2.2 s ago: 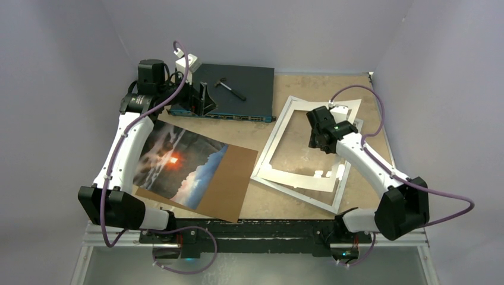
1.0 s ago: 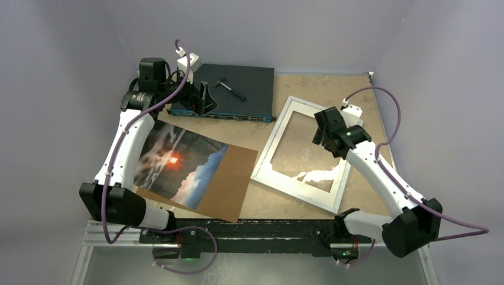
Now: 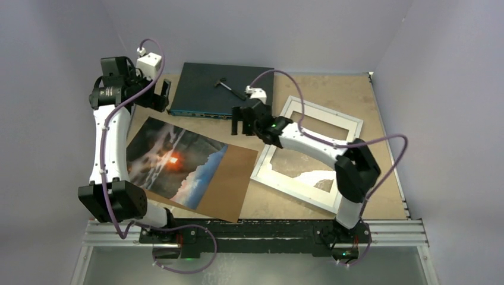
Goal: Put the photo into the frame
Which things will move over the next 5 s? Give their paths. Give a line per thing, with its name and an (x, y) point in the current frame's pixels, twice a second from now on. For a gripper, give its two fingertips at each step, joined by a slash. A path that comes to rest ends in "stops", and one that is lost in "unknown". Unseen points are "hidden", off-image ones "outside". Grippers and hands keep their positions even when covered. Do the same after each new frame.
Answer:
robot's left gripper: (145, 93)/(169, 102) (112, 147)/(133, 156) (111, 165)/(130, 175) (114, 169)/(133, 178) (124, 158)/(142, 168) (126, 149)/(145, 159) (107, 169)/(126, 182) (107, 168)/(124, 182) (122, 155)/(138, 169) (122, 155)/(138, 168) (110, 148)/(129, 160)
robot's right gripper: (235, 126)/(257, 125) (215, 138)/(234, 132) (209, 143)/(227, 137) (205, 144)/(223, 137) (202, 147)/(219, 140) (207, 152)/(223, 146) (202, 144)/(218, 138) (198, 145)/(215, 138) (199, 149)/(215, 143) (197, 151)/(212, 145) (206, 150)/(223, 144)

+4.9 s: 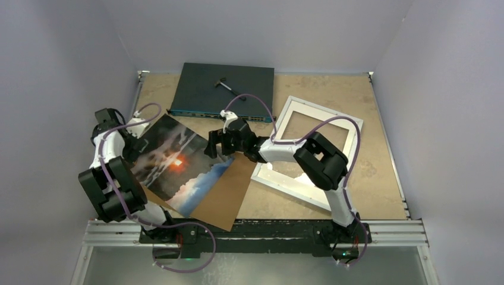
sunset photo: (178, 164) (178, 164) (178, 164) (178, 164) (178, 164) (178, 164) (179, 165) (182, 167) (185, 169) (190, 170) (194, 171)
robot's left gripper: (112, 148)/(132, 160) (107, 155)/(126, 165) (107, 148)/(127, 154) (111, 136)/(132, 139) (112, 137)/(132, 140) (116, 138)/(135, 142) (120, 142)/(138, 145) (122, 143)/(140, 147) (126, 145)/(143, 149) (130, 153)/(147, 155) (127, 151)/(144, 153)
robot's right gripper: (206, 151)/(222, 145) (206, 147)/(222, 141) (218, 156)/(236, 155) (216, 162)/(232, 163) (214, 161)/(230, 164) (211, 160)/(228, 164) (215, 160)/(233, 164) (210, 160)/(227, 167) (205, 160)/(220, 168) (218, 164)/(237, 168) (221, 170)/(241, 173)

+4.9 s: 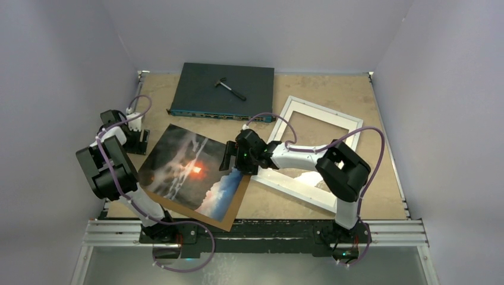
robot's left gripper: (127, 151)/(144, 153) (126, 149)/(144, 152) (127, 149)/(144, 152) (129, 147)/(145, 150) (129, 146)/(145, 150) (129, 146)/(145, 150) (129, 146)/(145, 150) (129, 146)/(145, 150) (136, 152)/(152, 157) (161, 170)/(170, 183) (173, 186)/(177, 203)
robot's right gripper: (221, 169)/(240, 173) (225, 173)/(245, 175) (224, 172)/(244, 175) (215, 164)/(233, 171) (208, 161)/(224, 169) (221, 165)/(241, 167) (221, 161)/(241, 163) (216, 153)/(235, 155) (223, 145)/(240, 140) stops

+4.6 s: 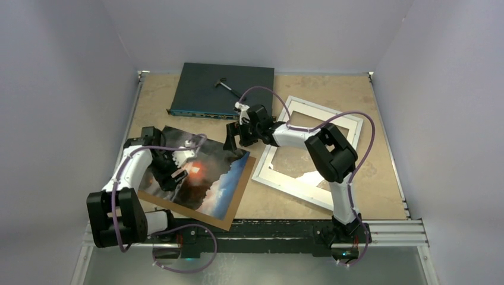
sunset photo: (192, 171) (192, 171) (192, 171) (192, 171) (192, 171) (192, 171) (192, 170) (192, 170) (191, 169) (202, 145) (226, 109)
robot's left gripper: (167, 175)/(174, 190) (174, 186)/(177, 202) (173, 185)/(175, 202) (172, 186)/(175, 202) (172, 187)/(175, 203) (172, 187)/(175, 203) (172, 187)/(175, 203) (172, 187)/(175, 203) (172, 187)/(175, 203) (172, 131)/(182, 151) (169, 91)/(188, 114)
robot's right gripper: (225, 147)/(240, 142) (226, 147)/(240, 142) (223, 146)/(237, 142) (224, 146)/(236, 143) (225, 150)/(235, 147) (225, 152)/(234, 149) (223, 149)/(230, 148) (224, 154)/(230, 157) (229, 155)/(231, 156) (228, 139)/(228, 139) (239, 86)/(239, 86)

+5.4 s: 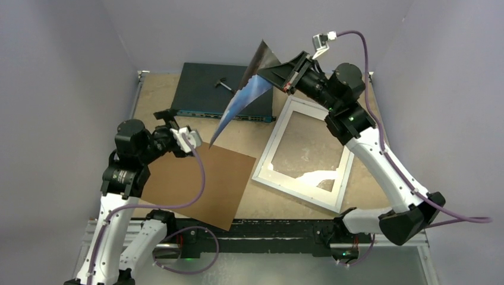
sunset photo: (246, 91) (252, 83) (253, 76) (251, 77) (250, 81) (249, 85) (247, 90) (190, 164) (172, 176) (166, 178) (165, 179)
robot's left gripper: (181, 108)/(195, 135) (193, 115)/(206, 139) (199, 117)/(212, 139) (207, 113)/(217, 135) (215, 111)/(223, 132) (218, 111)/(222, 117) (215, 107)/(216, 108) (220, 117)/(220, 118) (219, 132)/(220, 132) (174, 122)/(174, 123) (149, 145)/(149, 146)
robot's right gripper: (258, 70)/(258, 70) (269, 63)/(269, 63) (275, 54)/(275, 54) (270, 51)/(270, 51) (265, 51)/(265, 51) (265, 52)/(265, 52) (273, 56)/(269, 65) (269, 73)/(270, 80) (238, 138)/(248, 123) (224, 190)/(229, 168) (199, 204)/(199, 182)

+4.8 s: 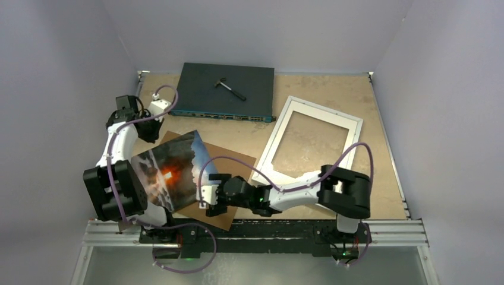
sunset photo: (165, 179) (165, 179) (165, 179) (165, 179) (165, 179) (166, 173) (189, 161) (228, 146) (267, 131) (282, 137) (288, 149)
robot's left gripper: (157, 137)/(158, 137) (145, 156)/(146, 156) (147, 160)/(147, 160) (147, 160)/(147, 160) (147, 160)/(148, 160) (142, 142)/(158, 149) (94, 39)/(127, 46) (95, 48)/(127, 51) (139, 94)/(163, 100) (155, 105)/(176, 114) (158, 107)/(178, 118)
robot's right gripper: (209, 201)/(211, 178) (193, 207)/(192, 185) (191, 208)/(188, 189) (185, 206)/(181, 190) (181, 199)/(180, 195) (181, 192)/(181, 192) (177, 150)/(177, 150) (212, 110)/(212, 110) (281, 113)/(281, 113) (309, 129)/(309, 129) (316, 155)/(316, 155)

